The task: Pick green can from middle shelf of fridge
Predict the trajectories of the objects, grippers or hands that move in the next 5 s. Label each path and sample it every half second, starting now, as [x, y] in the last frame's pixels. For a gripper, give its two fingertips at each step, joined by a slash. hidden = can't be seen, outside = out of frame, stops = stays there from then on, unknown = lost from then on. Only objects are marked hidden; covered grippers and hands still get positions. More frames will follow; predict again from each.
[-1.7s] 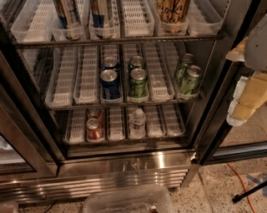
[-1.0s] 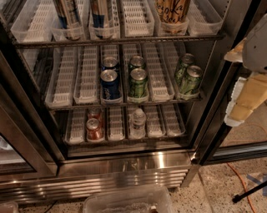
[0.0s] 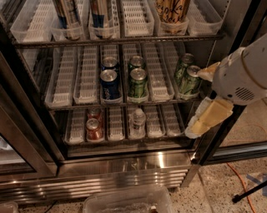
robot gripper: [188, 134]/[198, 73] [173, 137]/[191, 80] [158, 140]/[183, 87] [153, 136]/[181, 85] [148, 133]/[179, 83] [137, 129]/[176, 88] [130, 123]/[174, 89] [126, 117]/[172, 89] [123, 114]/[169, 89] [120, 113]/[167, 89] [119, 115]/[166, 92]

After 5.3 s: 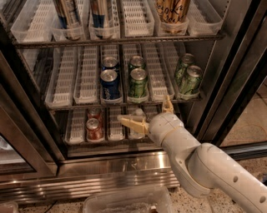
robot gripper: [118, 118]/[166, 96] [121, 113]/[161, 96] [125, 110]/[156, 96] [128, 107]/[151, 96] [130, 104]/[149, 95] [131, 99]/[151, 90] [128, 96]/[150, 85] [126, 94]/[148, 83] [124, 91]/[148, 81] [122, 88]/[147, 79] [123, 86]/[147, 77]

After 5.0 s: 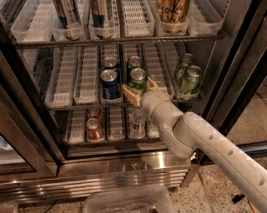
green soda can: [138, 84] [138, 84] [138, 84] [138, 83] [137, 81] [137, 77] [138, 72] [134, 68] [130, 71] [139, 87] [142, 95]
green soda can: [135, 70] [135, 70] [135, 69] [135, 69] [135, 70] [135, 72] [136, 76] [137, 82] [138, 84] stops
robot gripper: [123, 86]/[147, 77] [124, 86]/[147, 78] [125, 86]/[146, 78] [124, 84]/[147, 77] [123, 82]/[146, 75] [122, 80]/[147, 71] [122, 75]/[148, 66] [118, 73]/[144, 62] [115, 79]/[140, 63] [125, 95]/[148, 77] [129, 103]/[151, 83]

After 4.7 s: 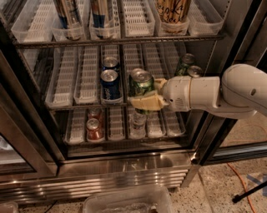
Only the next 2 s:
green soda can: [142, 92] [143, 96] [144, 99] [140, 111] [137, 123]
robot gripper: [129, 100]/[151, 82] [130, 105]/[151, 84] [131, 109]/[151, 86] [130, 125]/[146, 95] [128, 139]/[142, 105]

